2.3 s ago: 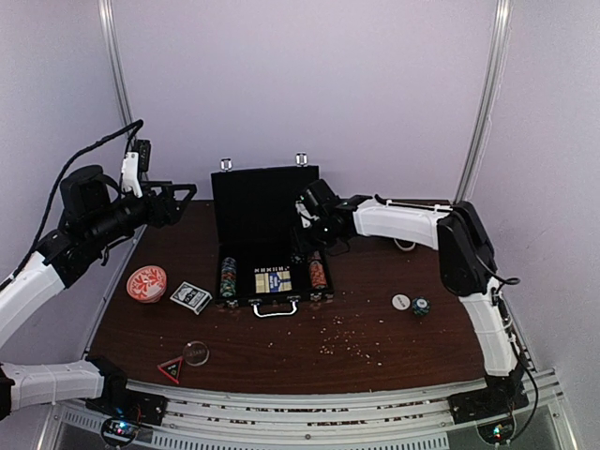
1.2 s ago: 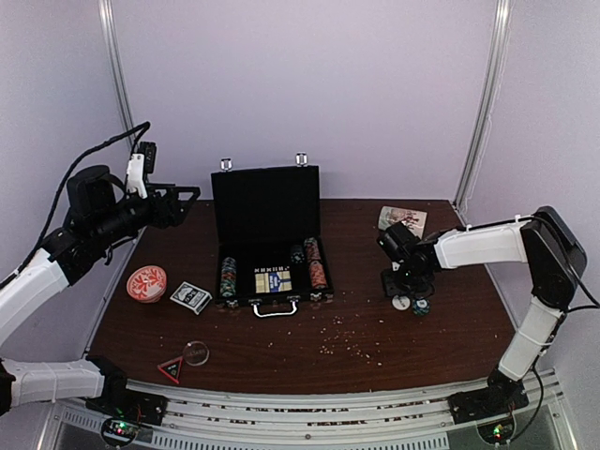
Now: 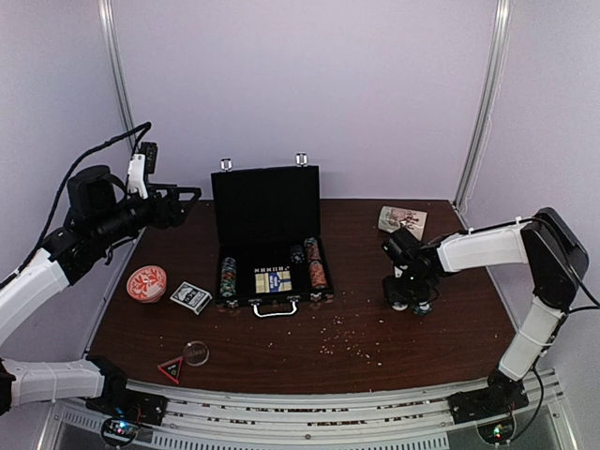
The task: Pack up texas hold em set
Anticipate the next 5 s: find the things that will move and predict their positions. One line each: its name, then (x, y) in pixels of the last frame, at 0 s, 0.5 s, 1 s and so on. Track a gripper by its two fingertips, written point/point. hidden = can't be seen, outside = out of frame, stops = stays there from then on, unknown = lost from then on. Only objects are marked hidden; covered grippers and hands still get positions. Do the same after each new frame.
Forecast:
white dealer button: (399, 304) (381, 309) (368, 314) (362, 316) (352, 315) (340, 312) (301, 285) (279, 259) (274, 254) (269, 259) (269, 259)
right gripper: (389, 303)/(411, 302) (372, 309)/(392, 306) (358, 316)/(377, 313) (352, 318)/(370, 313) (344, 317)/(361, 312) (332, 314)/(349, 309) (294, 287)/(310, 282) (273, 260)/(287, 257) (269, 254)/(283, 253) (267, 251)/(282, 253) (263, 240)/(283, 256)

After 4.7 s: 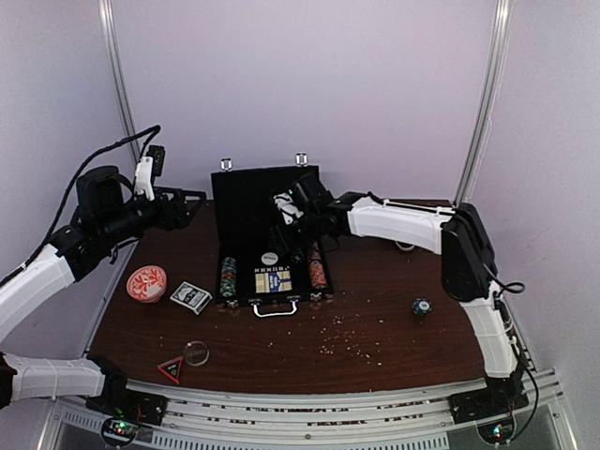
black and white card deck box: (191, 297) (191, 297) (191, 297) (192, 297) (197, 285) (200, 275) (201, 273) (202, 267) (202, 268) (195, 263) (255, 246)
left gripper: (206, 195)/(203, 200) (202, 214)/(200, 221) (194, 260)/(198, 276) (196, 282)/(201, 300) (207, 270)/(208, 286) (213, 259)/(212, 275) (207, 259)/(213, 270) (189, 263)/(216, 258) (187, 263)/(215, 262) (183, 260)/(209, 259) (244, 260)/(263, 249)
right gripper: (269, 246)/(285, 249) (272, 245)/(291, 263) (300, 261)/(317, 283) (325, 271)/(345, 296) (336, 274)/(359, 301) (336, 275)/(358, 302) (335, 277)/(357, 304) (337, 277)/(359, 304) (341, 272)/(363, 301) stops

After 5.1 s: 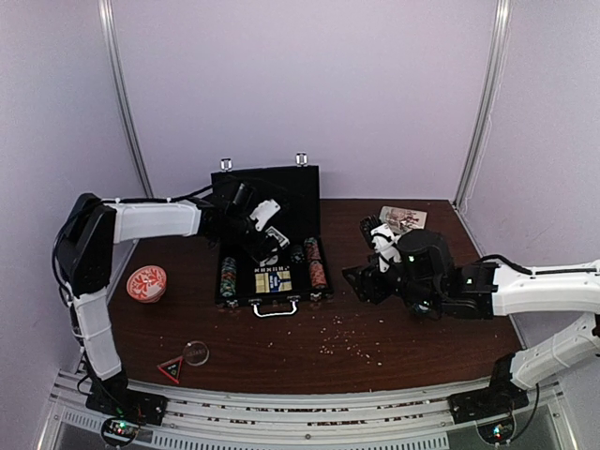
black and white card deck box: (273, 241) (273, 247) (274, 253) stops
left gripper: (262, 260)/(278, 246) (259, 264)/(275, 252) (256, 269)/(272, 258) (249, 271)/(267, 260) (245, 267)/(261, 258) (244, 262)/(256, 255) (246, 260)/(256, 253) (249, 260)/(259, 254) stops
right gripper: (342, 271)/(362, 300) (341, 272)/(361, 301) (341, 273)/(360, 302) (340, 274)/(359, 302) (346, 269)/(363, 298) (354, 263)/(370, 293) stops

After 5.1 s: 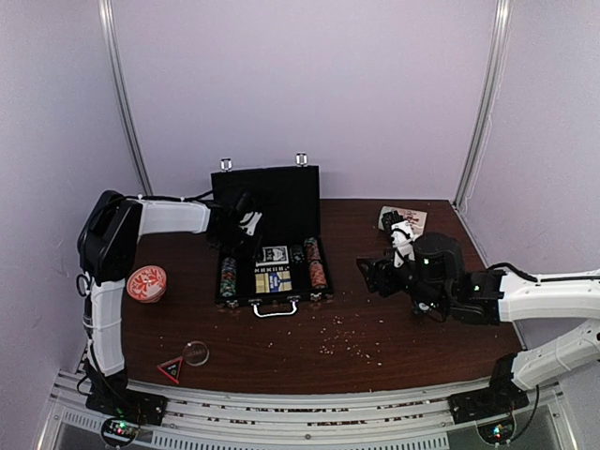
clear round dealer disc: (196, 353) (196, 353) (196, 353) (196, 353) (196, 353) (197, 352) (200, 349) (257, 277) (278, 248) (272, 247) (270, 249)
left gripper: (253, 260)/(262, 254) (258, 258)/(269, 253) (235, 273)/(246, 265) (214, 302)/(229, 292) (199, 338)/(220, 328) (190, 359)/(214, 350) (193, 355)/(214, 349) (250, 280)/(270, 277) (270, 247)/(290, 250) (262, 245)/(283, 247) (255, 252)/(275, 252)
right gripper: (356, 260)/(371, 292) (356, 260)/(371, 292) (361, 259)/(375, 292) (364, 258)/(377, 291) (365, 256)/(378, 290) (366, 255)/(379, 289) (367, 255)/(379, 288) (370, 252)/(382, 287) (377, 249)/(388, 286) stops

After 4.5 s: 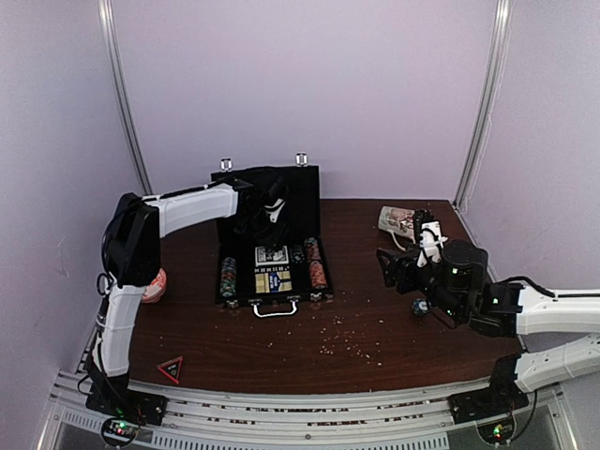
red and black triangular all-in marker: (172, 368) (172, 368) (172, 368) (172, 368) (172, 368) (172, 368) (172, 368) (174, 366) (178, 356) (205, 321) (261, 283)
left gripper: (262, 245)/(283, 247) (255, 252)/(275, 252) (249, 260)/(268, 258) (176, 326)/(198, 325) (141, 348)/(183, 339) (141, 371)/(182, 358) (147, 370)/(189, 360) (155, 364)/(190, 358) (161, 355)/(193, 351) (191, 318)/(222, 318) (249, 280)/(276, 282)
right gripper: (377, 249)/(388, 286) (376, 251)/(387, 287) (375, 252)/(386, 288) (375, 252)/(386, 288) (375, 253)/(386, 288) (374, 255)/(385, 290) (374, 256)/(385, 291) (372, 258)/(383, 292) stops

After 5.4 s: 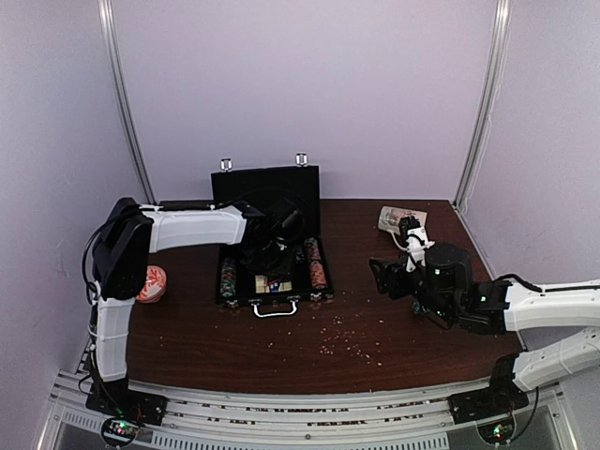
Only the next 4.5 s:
left gripper: (261, 274)/(287, 279) (259, 275)/(288, 280) (273, 235)/(278, 206) (224, 246)/(230, 221) (194, 249)/(205, 227) (194, 251)/(205, 230) (194, 253)/(205, 232) (203, 256)/(211, 241) (211, 259)/(218, 249) (259, 274)/(267, 265)
right gripper: (369, 260)/(381, 293) (368, 260)/(381, 293) (397, 238)/(405, 275) (410, 263)/(413, 292) (410, 284)/(415, 309) (410, 294)/(420, 311) (410, 304)/(424, 313) (406, 303)/(423, 307) (403, 302)/(421, 301) (371, 302)/(387, 301)

